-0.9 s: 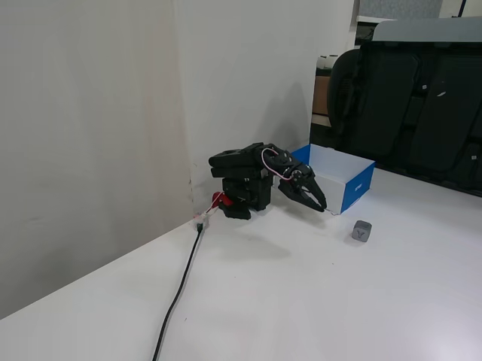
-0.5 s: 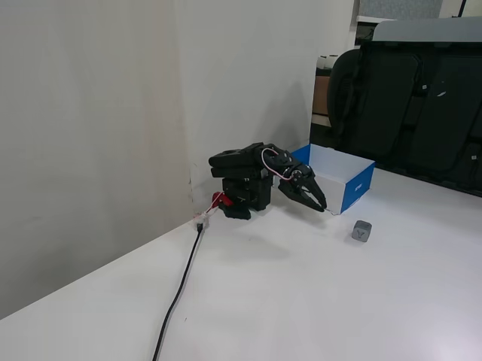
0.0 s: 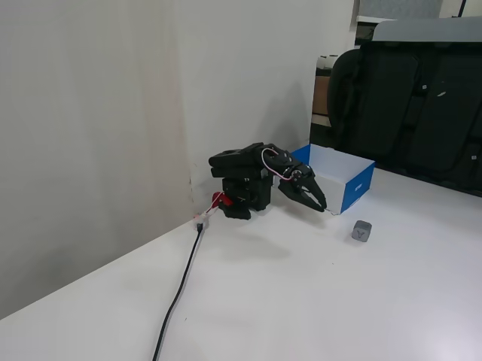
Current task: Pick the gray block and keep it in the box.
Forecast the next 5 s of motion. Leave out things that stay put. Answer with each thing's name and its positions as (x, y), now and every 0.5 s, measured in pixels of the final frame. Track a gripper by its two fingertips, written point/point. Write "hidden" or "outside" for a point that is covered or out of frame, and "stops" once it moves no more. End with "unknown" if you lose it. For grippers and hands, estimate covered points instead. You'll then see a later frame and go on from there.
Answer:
gray block: (361, 231) (361, 231) (361, 231) (361, 231) (362, 220) (364, 202) (364, 188) (356, 185) (352, 183) stops
black gripper: (323, 211)/(326, 208) (322, 212)/(325, 208) (334, 215)/(349, 211) (347, 217)/(373, 213) (353, 212)/(381, 208) (355, 201)/(377, 197) (354, 187)/(371, 180) (345, 157)/(357, 143) (341, 146)/(348, 132) (336, 165)/(340, 160) (327, 179)/(329, 174)

